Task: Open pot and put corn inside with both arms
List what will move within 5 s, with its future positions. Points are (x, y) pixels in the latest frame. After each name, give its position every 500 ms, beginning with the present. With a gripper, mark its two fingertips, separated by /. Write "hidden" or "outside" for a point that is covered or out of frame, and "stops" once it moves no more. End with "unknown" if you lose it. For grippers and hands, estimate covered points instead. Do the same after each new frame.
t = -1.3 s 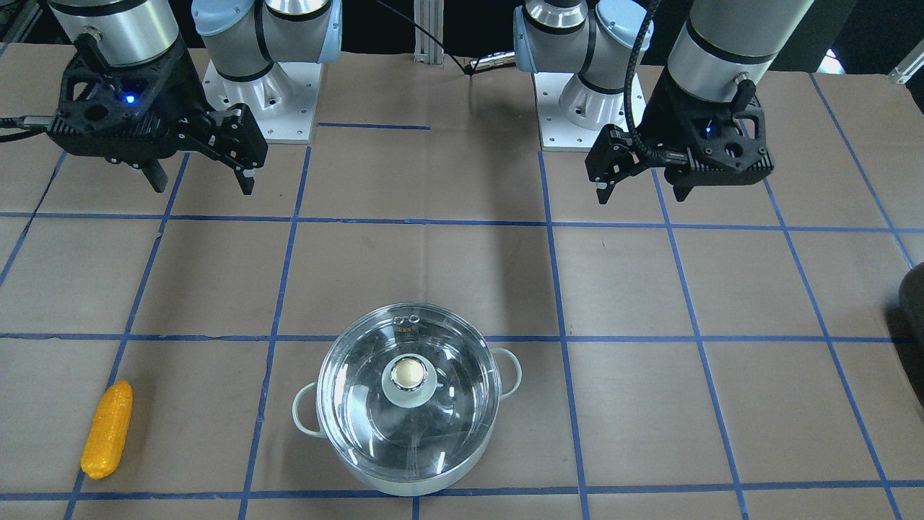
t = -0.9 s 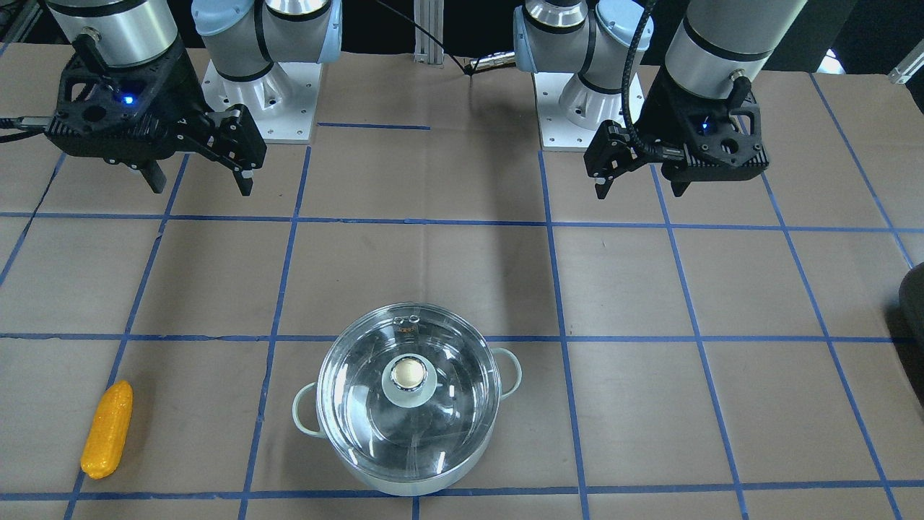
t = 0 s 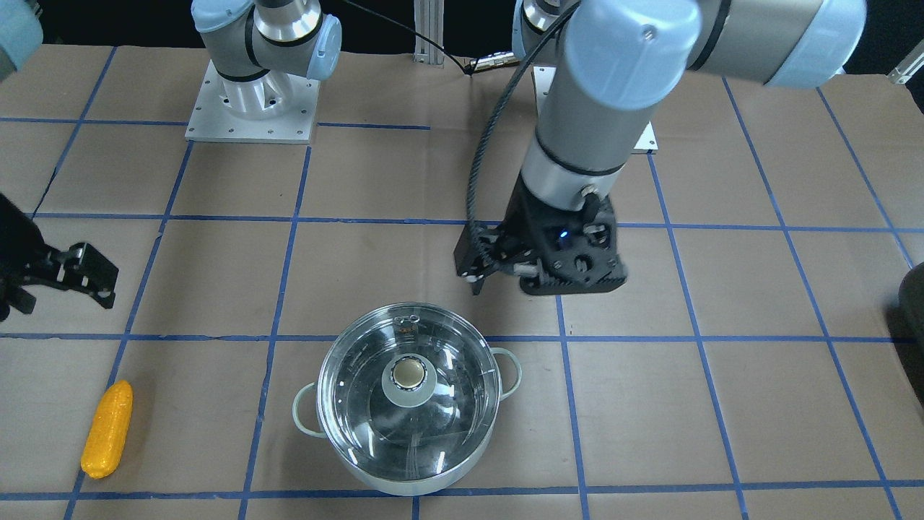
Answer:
yellow corn cob: (107, 429) (108, 429) (109, 429) (112, 427) (150, 401) (187, 376) (229, 357) (294, 379) (358, 401) (409, 417) (409, 417)
glass pot lid: (409, 389) (409, 389) (409, 389) (411, 388) (445, 381) (478, 374) (514, 371) (562, 386) (611, 401) (648, 413) (648, 413)
robot's left gripper: (548, 285)/(476, 289) (463, 339)/(394, 348) (440, 360)/(373, 371) (436, 372)/(372, 381) (429, 369)/(382, 375) (429, 360)/(393, 365) (547, 351)/(509, 353) (668, 384)/(635, 384) (670, 401)/(641, 401) (684, 392)/(635, 393) (666, 316)/(605, 318)
robot's right gripper: (112, 305)/(39, 310) (131, 412)/(72, 418) (145, 428)/(100, 433) (130, 428)/(106, 430) (115, 384)/(89, 387) (157, 349)/(128, 352) (264, 358)/(235, 361) (405, 395)/(379, 397) (425, 404)/(401, 406) (421, 381)/(366, 383) (296, 241)/(220, 238)

